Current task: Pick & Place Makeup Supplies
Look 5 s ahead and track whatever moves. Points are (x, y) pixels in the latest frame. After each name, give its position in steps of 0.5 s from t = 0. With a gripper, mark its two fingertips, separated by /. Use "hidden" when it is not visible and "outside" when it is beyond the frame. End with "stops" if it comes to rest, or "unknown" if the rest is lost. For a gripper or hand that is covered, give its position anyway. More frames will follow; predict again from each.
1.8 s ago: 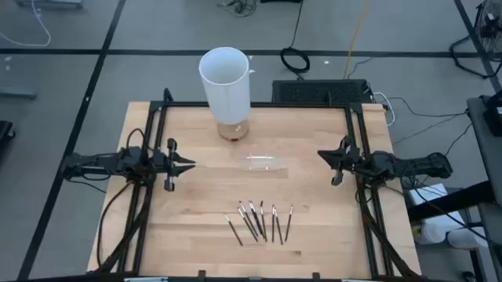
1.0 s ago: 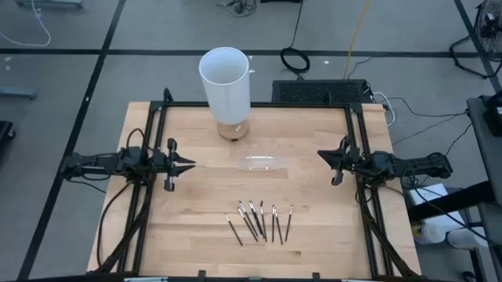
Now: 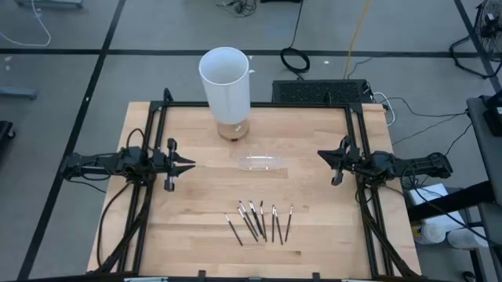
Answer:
robot's left gripper: (195, 163)/(195, 166) (195, 163)/(195, 166) (195, 162)/(195, 166) (194, 159)/(194, 163) (184, 143)/(185, 147) (183, 135)/(185, 138) (188, 138)/(189, 141) stops
robot's right gripper: (318, 153)/(318, 153) (318, 153)/(318, 153) (318, 153)/(318, 153) (318, 153)/(318, 153) (318, 152)/(318, 152) (320, 153)/(320, 153) (286, 169)/(286, 169) (283, 204)/(283, 204) (281, 223)/(284, 221) (284, 221)/(292, 218) (288, 220)/(294, 218)

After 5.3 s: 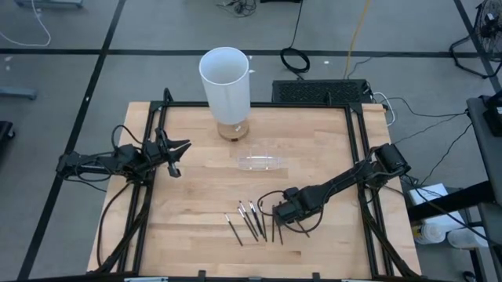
thin black makeup brush: (298, 223) (298, 223) (297, 223) (286, 195) (271, 169) (263, 164) (263, 161) (265, 156) (270, 151) (274, 146) (274, 147)
robot's right gripper: (293, 220)/(299, 218) (301, 221)/(301, 221) (295, 217)/(295, 217) (278, 191)/(278, 191) (269, 158)/(269, 158) (259, 157)/(259, 157) (261, 156)/(261, 156) (264, 152)/(264, 152) (266, 137)/(266, 137) (276, 142)/(276, 142) (274, 143)/(274, 143)

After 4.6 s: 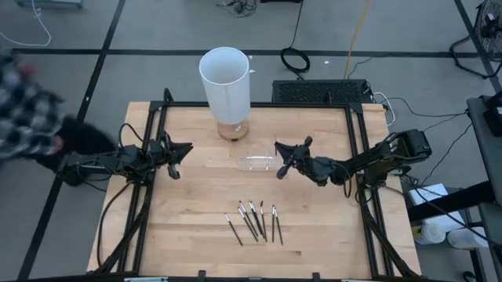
thin black makeup brush: (275, 145) (273, 147) (271, 150) (270, 152) stops
robot's right gripper: (275, 142)/(275, 142) (273, 144)/(273, 144) (271, 146)/(271, 146) (267, 149)/(267, 149) (265, 152)/(266, 152) (265, 151)/(268, 149) (279, 154)/(282, 151) (290, 182)/(290, 182) (274, 197)/(274, 197) (263, 198)/(263, 198) (276, 220)/(276, 220)

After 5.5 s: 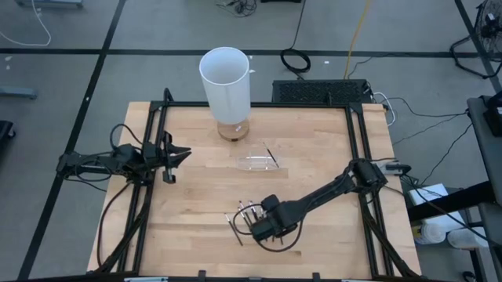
thin black makeup brush: (278, 226) (278, 226) (280, 226) (281, 226) (256, 180) (256, 165) (255, 141) (242, 146) (238, 150) (239, 153) (240, 154)
black makeup brush with silver ferrule: (273, 223) (267, 224) stops
robot's right gripper: (273, 222)/(281, 218) (277, 223)/(283, 219) (282, 226)/(285, 225) (279, 217)/(279, 217) (263, 183)/(263, 183) (258, 163)/(258, 163) (254, 137)/(254, 137) (241, 143)/(241, 143) (238, 147)/(238, 147) stops

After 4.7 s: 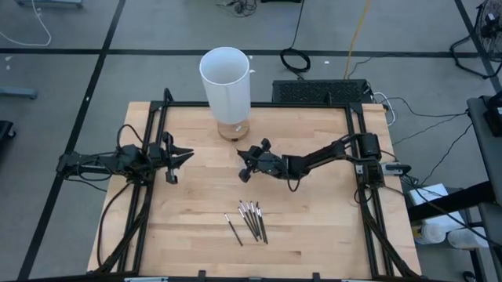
robot's right gripper: (238, 151)/(238, 151) (237, 152)/(238, 151) (238, 153)/(238, 152) (251, 161)/(252, 159) (256, 222)/(256, 222) (254, 228)/(254, 228) (257, 221)/(257, 221) (260, 219)/(260, 219) (261, 219)/(261, 219) (263, 248)/(263, 248) (262, 250)/(262, 250)

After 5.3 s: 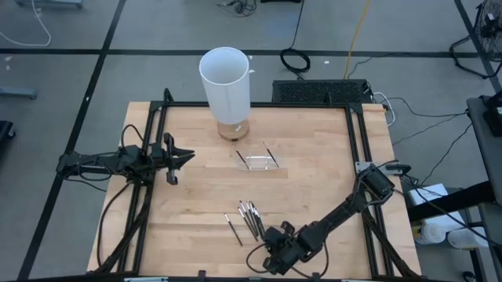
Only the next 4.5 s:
black makeup brush with silver ferrule: (261, 223) (262, 222) (265, 219) (267, 218) (267, 218) (267, 218) (266, 218) (263, 219) (262, 208) (262, 179)
robot's right gripper: (266, 245)/(266, 245) (270, 238)/(270, 238) (276, 226)/(276, 226) (265, 234)/(265, 234) (268, 211)/(268, 211) (264, 222)/(270, 214) (267, 222)/(272, 215) (274, 217)/(275, 216) (271, 210)/(272, 210) (266, 176)/(266, 176)

